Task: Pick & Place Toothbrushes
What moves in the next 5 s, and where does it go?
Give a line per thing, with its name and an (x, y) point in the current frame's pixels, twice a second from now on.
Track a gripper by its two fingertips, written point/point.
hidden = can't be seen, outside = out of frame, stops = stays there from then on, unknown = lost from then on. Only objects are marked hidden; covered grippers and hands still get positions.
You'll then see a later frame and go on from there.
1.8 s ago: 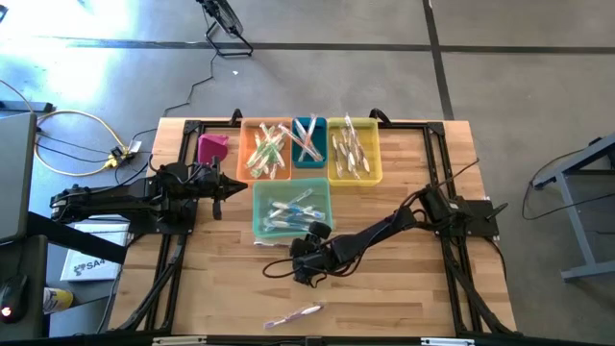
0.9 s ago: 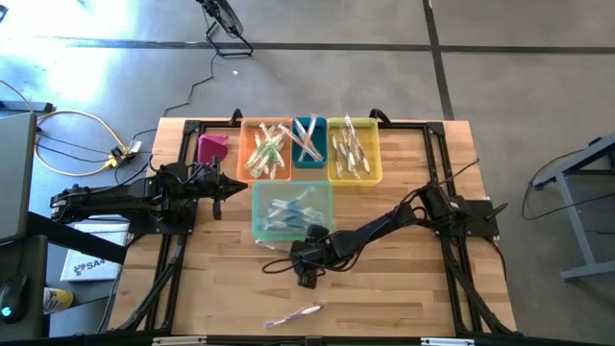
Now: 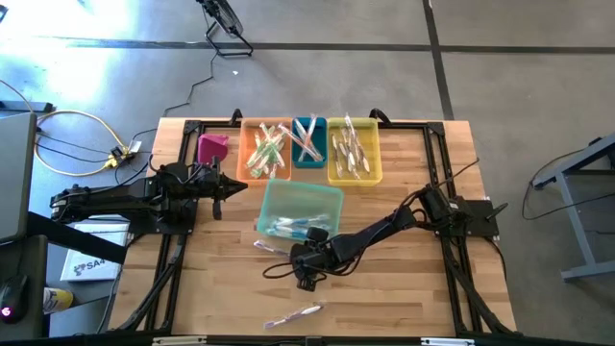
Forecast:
wrapped purple toothbrush: (282, 252) (282, 252) (281, 253) (283, 241) (287, 215) (321, 168) (346, 142) (352, 133) (352, 144) (350, 149) (350, 151)
robot's right gripper: (298, 263)/(301, 253) (298, 261)/(300, 252) (299, 258)/(300, 256) (299, 251)/(299, 250) (307, 227)/(307, 226) (348, 179)/(348, 179) (369, 153)/(369, 152) (369, 144)/(370, 143) (366, 155)/(366, 154) (363, 159)/(364, 158) (356, 157)/(362, 153)

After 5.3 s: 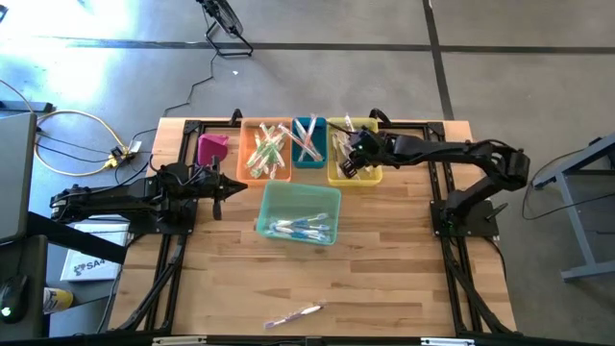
robot's right gripper: (351, 156)/(354, 153) (320, 184)/(320, 184) (314, 212)/(314, 212) (308, 219)/(308, 219) (285, 238)/(285, 238) (283, 257)/(283, 257) (291, 301)/(291, 301) (301, 308)/(301, 308) (307, 313)/(306, 312) (308, 313)/(307, 303) (311, 311)/(310, 301)

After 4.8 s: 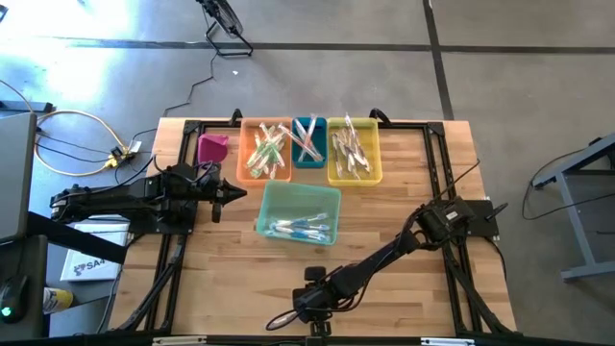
wrapped purple toothbrush: (294, 316) (294, 313) (288, 299) (286, 289) (284, 285) (279, 260) (296, 215) (322, 190) (335, 156) (344, 129) (347, 138)
robot's right gripper: (309, 313)/(308, 303) (307, 300)/(307, 291) (302, 286)/(302, 279) (303, 286)/(303, 284) (302, 286)/(302, 285) (293, 265)/(293, 264) (316, 225)/(317, 224) (344, 204)/(345, 203) (351, 169)/(351, 168) (354, 136)/(355, 136) (358, 149)/(358, 148)

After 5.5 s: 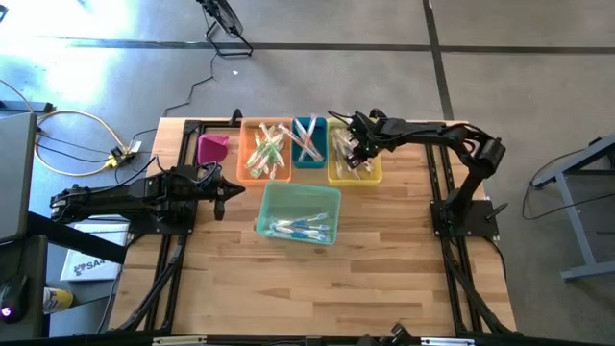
robot's left gripper: (245, 189)/(245, 189) (245, 189)/(245, 189) (245, 189)/(245, 189) (246, 187)/(246, 187) (247, 184)/(247, 184) (247, 183)/(247, 183) (247, 182)/(247, 182) (247, 182)/(247, 182) (247, 181)/(247, 181) (246, 174)/(246, 174) (246, 174)/(246, 174)
robot's right gripper: (360, 155)/(363, 152) (357, 148)/(362, 144) (351, 156)/(352, 156) (344, 169)/(344, 169) (340, 184)/(340, 184) (347, 197)/(347, 197) (368, 197)/(368, 197) (391, 202)/(391, 202) (393, 203)/(393, 203) (365, 210)/(365, 210) (371, 196)/(371, 196)

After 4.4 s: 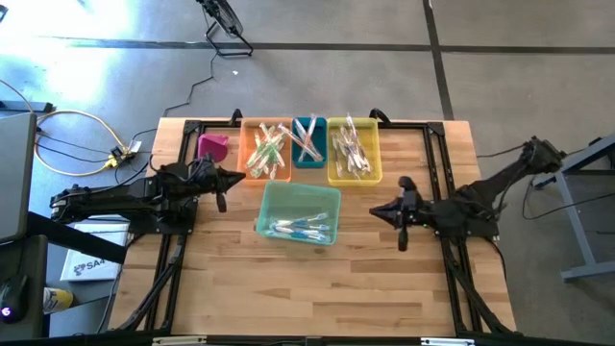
robot's right gripper: (371, 211)/(371, 210) (366, 197)/(366, 197) (387, 193)/(387, 193) (401, 188)/(401, 188) (412, 186)/(412, 186) (404, 184)/(404, 184) (396, 191)/(396, 191) (389, 201)/(389, 201) stops

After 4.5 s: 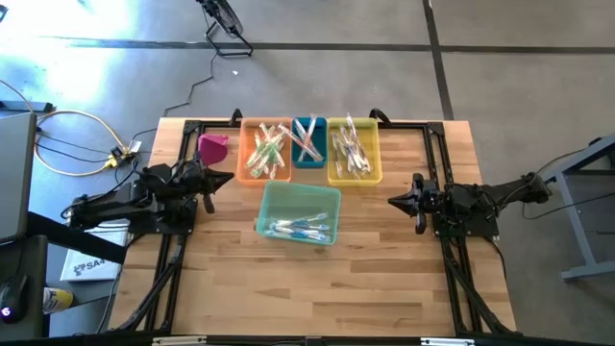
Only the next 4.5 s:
robot's left gripper: (235, 174)/(235, 174) (243, 187)/(243, 187) (246, 190)/(246, 190) (246, 190)/(246, 190) (246, 191)/(246, 191) (246, 191)/(246, 191) (249, 197)/(249, 197) stops

